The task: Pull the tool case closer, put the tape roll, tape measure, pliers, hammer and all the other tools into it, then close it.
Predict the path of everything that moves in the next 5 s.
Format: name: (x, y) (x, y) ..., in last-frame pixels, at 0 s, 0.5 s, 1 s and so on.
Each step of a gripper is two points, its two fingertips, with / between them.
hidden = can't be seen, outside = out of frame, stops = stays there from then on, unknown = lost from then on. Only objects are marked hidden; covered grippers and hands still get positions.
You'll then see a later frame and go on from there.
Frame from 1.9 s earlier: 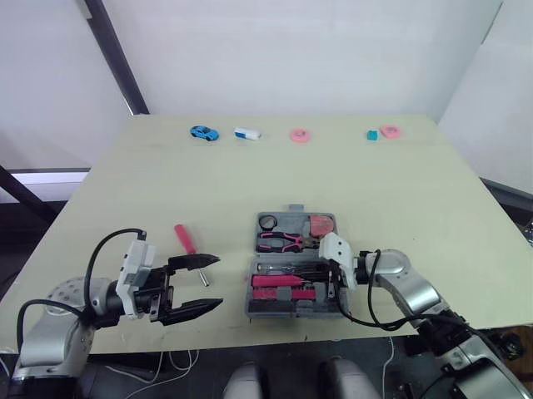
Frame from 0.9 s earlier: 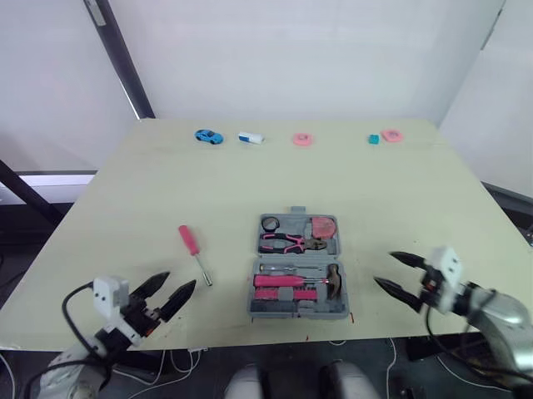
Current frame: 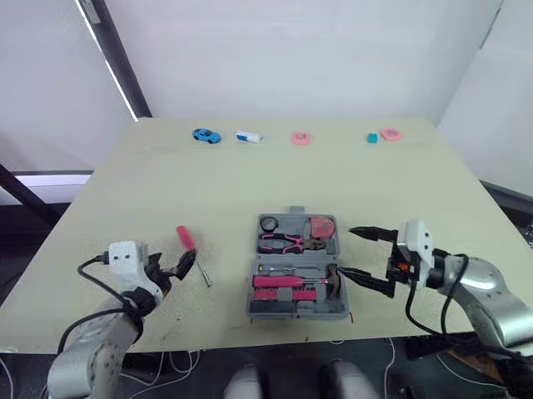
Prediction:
pink-handled screwdriver: (192, 252) (193, 260) (194, 269) (200, 273) (208, 275) (216, 277) (216, 276) (210, 274) (204, 273) (198, 273) (205, 268)
left gripper: (162, 253)/(196, 249) (175, 257)/(200, 255) (188, 262)/(203, 260) (197, 256)/(203, 263) (203, 243)/(200, 263) (208, 230)/(198, 263) (211, 234)/(197, 263) (212, 248)/(199, 264) (211, 261)/(201, 267) (202, 268)/(205, 273) (207, 256)/(214, 259)
right gripper: (349, 230)/(337, 268) (342, 230)/(331, 270) (336, 230)/(325, 271) (335, 229)/(325, 271) (339, 228)/(329, 270) (343, 227)/(332, 270) (344, 227)/(334, 269) (343, 226)/(333, 268) (342, 226)/(332, 267) (339, 228)/(330, 270) (340, 229)/(331, 272)

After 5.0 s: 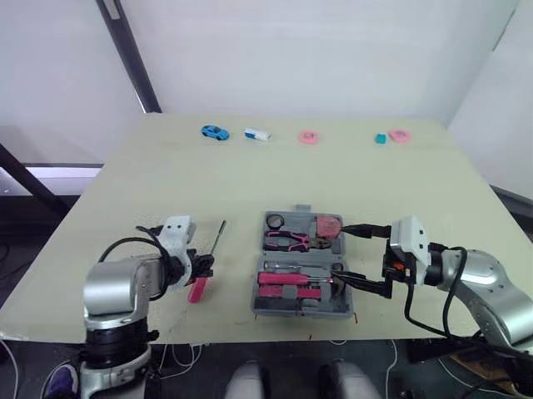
pink-handled screwdriver: (205, 268) (227, 268) (230, 268) (229, 267) (226, 267) (222, 268) (220, 268) (248, 276) (286, 290) (296, 299) (297, 301)
left gripper: (207, 256)/(214, 259) (223, 255)/(236, 259) (218, 250)/(240, 260) (223, 258)/(238, 258) (221, 256)/(233, 256) (221, 258)/(230, 259) (227, 259)/(232, 264) (257, 271)/(258, 279) (294, 288)/(292, 297) (304, 298)/(301, 307) (308, 300)/(305, 308)
right gripper: (340, 229)/(331, 272) (343, 236)/(334, 280) (346, 238)/(339, 282) (348, 238)/(341, 282) (348, 237)/(341, 281) (347, 234)/(341, 278) (352, 234)/(346, 277) (376, 248)/(373, 294) (406, 267)/(407, 316) stops

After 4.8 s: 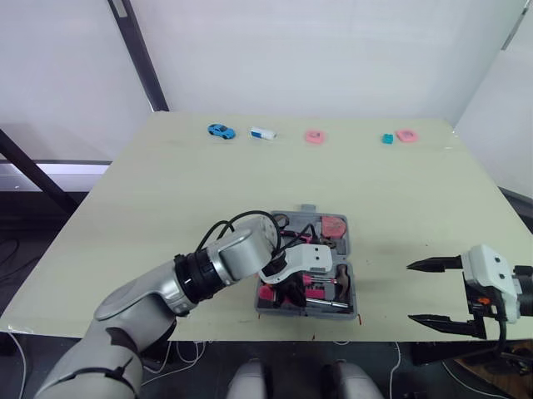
pink-handled screwdriver: (297, 299) (299, 303) (300, 306) (301, 307) (299, 307) (297, 307) (297, 307) (297, 308) (297, 309) (298, 309) (299, 316)
left gripper: (306, 298)/(303, 307) (311, 302)/(308, 310) (311, 302)/(309, 310) (305, 298)/(303, 304) (284, 268)/(283, 273) (263, 240)/(263, 244) (260, 245)/(260, 248) (256, 250)/(257, 253) (256, 255)/(256, 257) (264, 257)/(264, 259) (266, 262)/(266, 265)
right gripper: (406, 267)/(408, 316) (409, 268)/(409, 317) (409, 268)/(409, 316) (407, 266)/(405, 314) (386, 241)/(375, 278) (366, 219)/(346, 243) (364, 233)/(351, 250) (363, 247)/(356, 257) (359, 258)/(358, 262) (344, 258)/(344, 260) (342, 262)/(342, 265)

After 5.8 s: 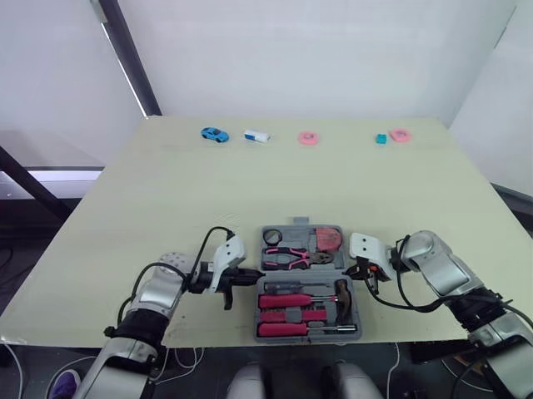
left gripper: (266, 273)/(266, 276) (266, 273)/(266, 276) (245, 271)/(251, 281) (216, 269)/(230, 288) (228, 273)/(240, 289) (270, 286)/(271, 290) (274, 297)/(274, 301) (267, 295)/(267, 299) (251, 286)/(252, 290) (237, 281)/(238, 284) (253, 284)/(253, 288)
right gripper: (343, 272)/(343, 274) (343, 272)/(343, 274) (374, 266)/(371, 278) (419, 262)/(409, 285) (415, 256)/(402, 277) (356, 249)/(349, 260) (330, 255)/(329, 258) (325, 249)/(325, 252) (337, 248)/(334, 254) (352, 253)/(344, 266) (345, 248)/(340, 256)

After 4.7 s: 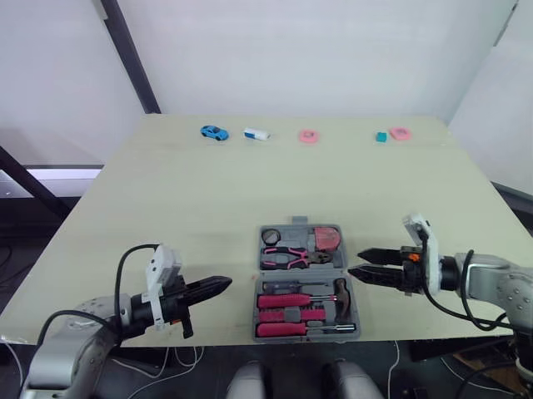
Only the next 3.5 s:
grey tool case: (304, 283) (304, 283) (301, 282) (299, 280) (298, 282) (302, 298) (303, 303) (303, 305)
black tape roll: (271, 237) (271, 237) (266, 235) (261, 233) (255, 233) hidden hidden hidden
left gripper: (231, 278)/(232, 281) (267, 288)/(267, 293) (271, 297)/(271, 301) (275, 303)/(275, 308) (260, 303)/(260, 307) (216, 291)/(218, 296) (233, 260)/(244, 279) (243, 241)/(260, 268)
right gripper: (357, 254)/(347, 270) (336, 244)/(336, 247) (327, 243)/(326, 245) (318, 240)/(318, 242) (326, 234)/(325, 238) (343, 245)/(340, 258) (356, 246)/(350, 274) (363, 246)/(356, 283)

